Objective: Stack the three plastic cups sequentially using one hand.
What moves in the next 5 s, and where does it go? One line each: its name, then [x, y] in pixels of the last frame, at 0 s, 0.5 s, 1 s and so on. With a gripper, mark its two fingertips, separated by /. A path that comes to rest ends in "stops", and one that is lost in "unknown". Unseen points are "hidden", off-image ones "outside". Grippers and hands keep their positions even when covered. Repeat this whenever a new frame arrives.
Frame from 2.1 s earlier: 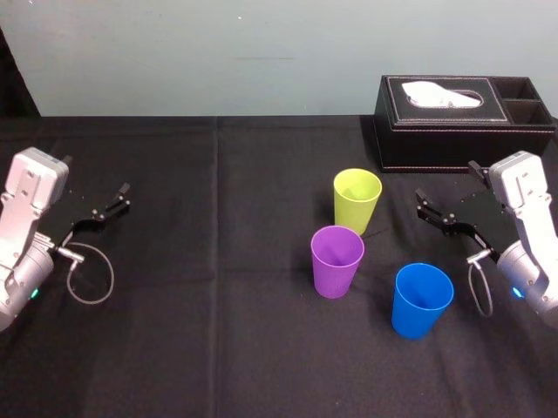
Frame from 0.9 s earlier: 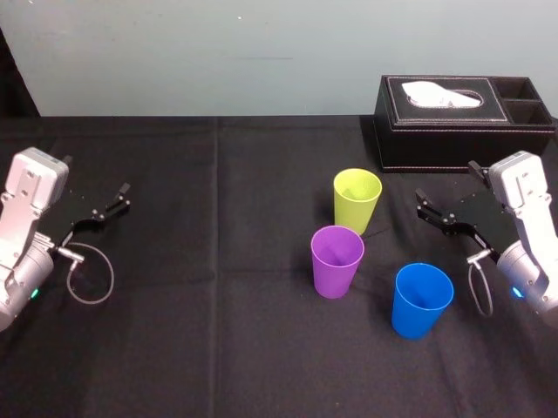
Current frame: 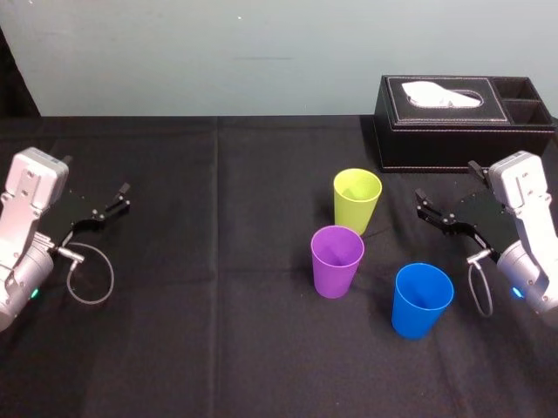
blue plastic cup: [421, 300] [421, 300] [421, 300] [421, 300] [421, 300] [421, 300] [421, 300] [421, 300] [421, 300] [421, 300] [417, 275]
robot's right gripper: [419, 191]/[468, 166] [437, 189]/[487, 163] [486, 264]/[532, 229] [479, 337]/[519, 297] [443, 350]/[482, 309] [418, 343]/[458, 304] [406, 330]/[448, 294] [396, 315]/[439, 281] [389, 309]/[432, 277] [391, 306]/[431, 277] [394, 296]/[426, 272]

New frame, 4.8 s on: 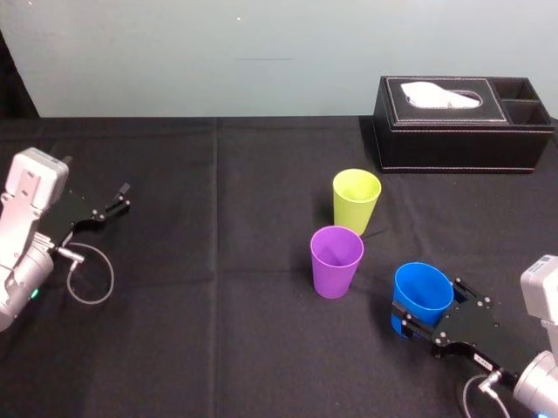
blue plastic cup: [421, 300] [412, 238] [389, 184] [374, 169] [365, 162] [360, 164] [359, 172] [357, 197] stops
robot's right gripper: [394, 303]/[427, 279] [391, 255]/[424, 231] [361, 181]/[395, 160] [343, 158]/[376, 140] [339, 156]/[372, 139] [339, 168]/[371, 152] [337, 171]/[371, 154] [332, 173]/[377, 150] [356, 187]/[399, 157] [390, 280]/[426, 241] [368, 320]/[401, 277]

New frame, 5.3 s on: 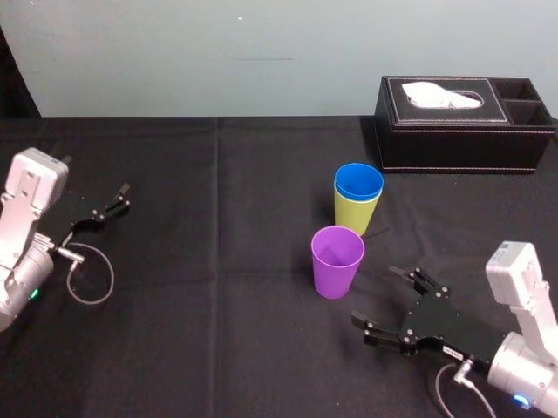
purple plastic cup: [336, 260] [336, 260] [336, 260] [336, 260] [336, 260] [336, 260] [336, 259] [336, 221] [340, 148] [352, 136] [366, 140]
robot's right gripper: [352, 313]/[388, 274] [333, 295]/[371, 260] [322, 285]/[361, 253] [313, 277]/[352, 246] [308, 276]/[348, 245] [309, 275]/[348, 245] [314, 271]/[343, 248] [315, 235]/[345, 211] [316, 143]/[349, 125] [334, 137]/[366, 124] [344, 145]/[376, 131]

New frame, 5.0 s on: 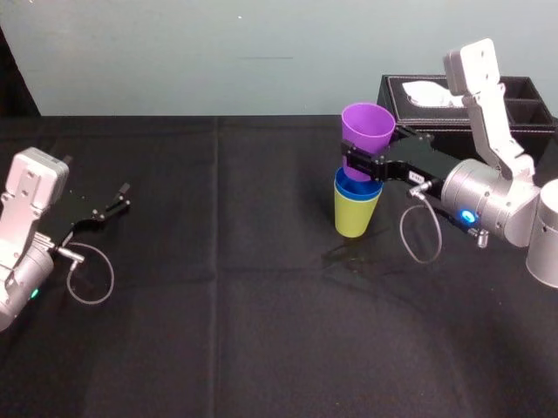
purple plastic cup: [366, 140] [366, 153] [364, 163] [361, 173] [360, 182] [358, 191] stops
robot's right gripper: [344, 145]/[376, 131] [345, 158]/[377, 144] [343, 170]/[374, 155] [341, 177]/[372, 162] [336, 179]/[378, 159] [346, 158]/[390, 140] [414, 153]/[463, 146] [424, 187]/[475, 182] stops

